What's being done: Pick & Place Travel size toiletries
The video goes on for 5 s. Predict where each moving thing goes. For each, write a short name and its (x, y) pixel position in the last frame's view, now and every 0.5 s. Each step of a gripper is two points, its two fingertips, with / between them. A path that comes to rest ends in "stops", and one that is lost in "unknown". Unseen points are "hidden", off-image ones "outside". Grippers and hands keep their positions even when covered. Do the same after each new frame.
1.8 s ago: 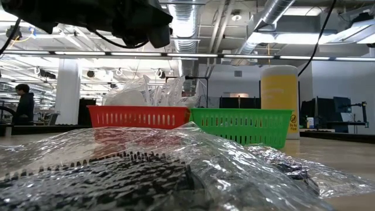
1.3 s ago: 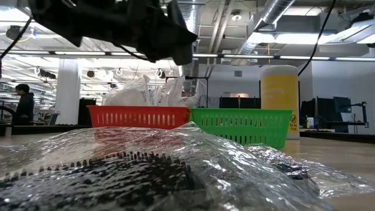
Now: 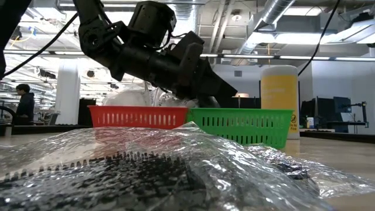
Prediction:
black hairbrush in clear bag: (275, 171) (275, 171) (275, 171) (275, 171) (275, 171) (267, 182) (266, 181) (265, 180) (265, 180) (259, 181) (248, 179)
black hairbrush in clear bag: (132, 176) (132, 176) (132, 176) (132, 176) (132, 176) (108, 176) (108, 176) (108, 176) (108, 176) (108, 173) (118, 171)
robot's left gripper: (228, 101)/(236, 95) (221, 67)/(226, 55) (203, 37)/(203, 18) (201, 28)/(199, 6) (199, 25)/(196, 1) (199, 27)/(196, 3) (199, 29)/(195, 5) (198, 30)/(195, 6) stops
robot's right gripper: outside outside outside/(245, 8) (280, 60)/(270, 70) (271, 134)/(266, 137) (271, 160)/(265, 162) (270, 152)/(265, 155) (264, 135)/(259, 142) (266, 139)/(261, 145) (261, 158)/(256, 165) (243, 173)/(242, 174)

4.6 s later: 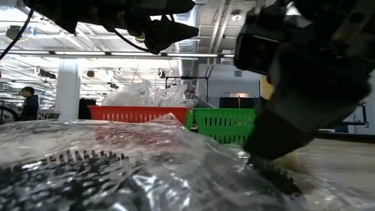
black hairbrush in clear bag: (258, 182) (246, 179) (222, 147) (217, 115) (233, 90) (241, 79) (239, 88) (241, 90) (239, 90) (241, 100) (241, 110)
black hairbrush in clear bag: (108, 173) (120, 170) (101, 182) (97, 185) stops
robot's left gripper: (198, 31)/(194, 8) (198, 32)/(194, 9) (198, 32)/(194, 10) (198, 32)/(194, 10) (198, 32)/(194, 10) (198, 32)/(194, 10) (198, 32)/(194, 10) (197, 34)/(193, 12) (198, 38)/(197, 19) (198, 48)/(201, 34) (198, 49)/(201, 35)
robot's right gripper: (250, 164)/(246, 171) (243, 173)/(242, 174) (241, 131)/(241, 131) (245, 77)/(245, 77) (254, 51)/(254, 51) (258, 47)/(258, 47) (249, 60)/(249, 60) (249, 64)/(249, 64) (248, 64)/(248, 64) (247, 72)/(247, 72) (244, 82)/(244, 82)

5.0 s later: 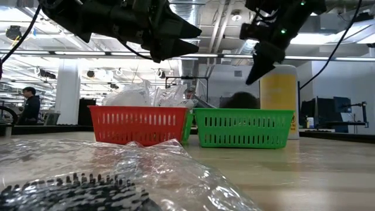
black hairbrush in clear bag: (241, 110) (239, 116) (238, 118) stops
robot's left gripper: (198, 49)/(201, 35) (198, 50)/(200, 37) (198, 50)/(200, 37) (194, 59)/(194, 44) (171, 55)/(148, 26) (126, 63)/(76, 23) (83, 67)/(28, 40) (71, 74)/outside (43, 108)/outside (41, 116)/outside (24, 164)/outside
robot's right gripper: (244, 82)/(244, 82) (240, 90)/(240, 90) (236, 86)/(236, 84) (236, 58)/(236, 62) (247, 44)/(243, 51) (250, 41)/(245, 49) (250, 42)/(246, 49) stops

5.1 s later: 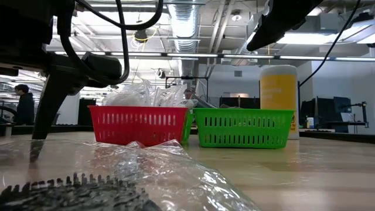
wrapped toothbrush: (15, 155) (11, 149) (8, 143) (29, 102) (86, 9) (138, 12) (152, 31) (163, 51) (161, 76) (155, 94) (154, 98)
robot's left gripper: (24, 165)/outside (9, 167)/outside outside (16, 122)/outside (102, 7)/(94, 4) (148, 9)/(146, 7) (164, 37)/(164, 37) (166, 51)/(166, 51) (164, 78)/(165, 78) (159, 97)/(159, 97) (157, 101)/(158, 101)

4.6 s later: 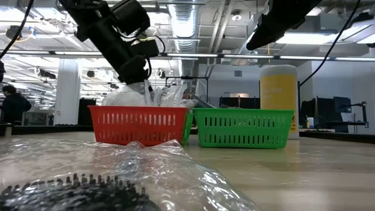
robot's left gripper: (156, 100)/(157, 100) (157, 101)/(158, 101) (159, 99)/(160, 100) (159, 98)/(161, 99) (162, 76)/(163, 73) (153, 41)/(144, 31) (137, 32)/(122, 19) (127, 75)/(106, 65) (137, 99)/(112, 94) (140, 121)/(107, 123) (150, 124)/(115, 130)

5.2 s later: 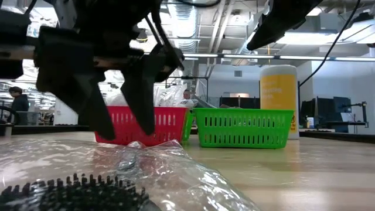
black hairbrush in clear bag: (97, 185) (97, 185) (102, 185) (112, 186) stops
wrapped toothbrush: (129, 158) (129, 158) (133, 162) (146, 165) (157, 166) (173, 118) (187, 39) (175, 10) (171, 38) (161, 70) (156, 85)
robot's left gripper: (148, 133)/(113, 141) (145, 153)/(109, 164) (139, 153)/(112, 159) (138, 190)/(110, 198) (129, 192)/(119, 195) (150, 124)/(143, 125) (165, 52)/(161, 52) (159, 18)/(157, 17) (159, 41)/(158, 41) (151, 74)/(150, 74) (145, 87)/(145, 87)

